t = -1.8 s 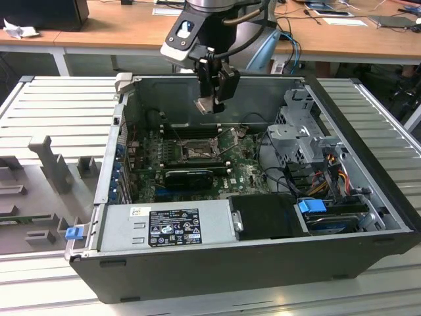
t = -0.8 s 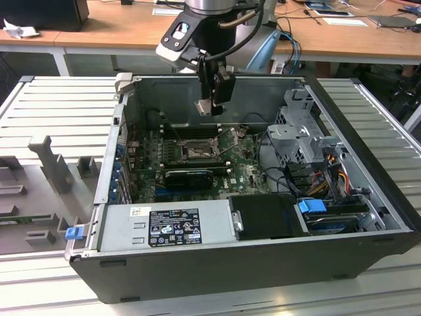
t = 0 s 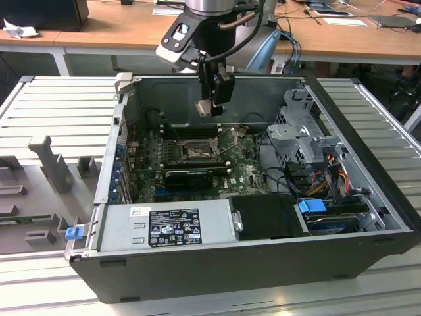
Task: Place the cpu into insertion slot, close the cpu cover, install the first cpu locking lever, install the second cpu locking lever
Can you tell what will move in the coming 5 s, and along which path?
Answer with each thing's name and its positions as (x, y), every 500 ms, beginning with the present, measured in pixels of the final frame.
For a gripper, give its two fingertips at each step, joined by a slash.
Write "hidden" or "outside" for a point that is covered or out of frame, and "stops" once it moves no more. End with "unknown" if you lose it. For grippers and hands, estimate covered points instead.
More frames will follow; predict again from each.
square silver CPU: (209, 107) (209, 107) (209, 108) (209, 109) (208, 111) (208, 113) (207, 117) (207, 118) (207, 119) stops
gripper: (215, 116)/(208, 102) (215, 116)/(208, 102) (215, 116)/(209, 103) (215, 118)/(209, 104) (214, 119)/(209, 106) (214, 122)/(209, 108) (213, 126)/(209, 112) (213, 127)/(209, 113) stops

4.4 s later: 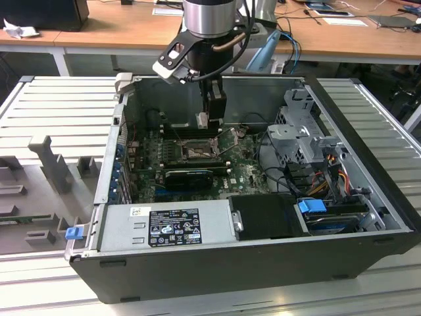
square silver CPU: (207, 120) (207, 121) (207, 123) (207, 124) (207, 126) (207, 127) stops
gripper: (213, 129)/(209, 115) (213, 130)/(209, 116) (212, 131)/(209, 117) (212, 133)/(209, 119) (212, 135)/(209, 121) (211, 136)/(209, 122) stops

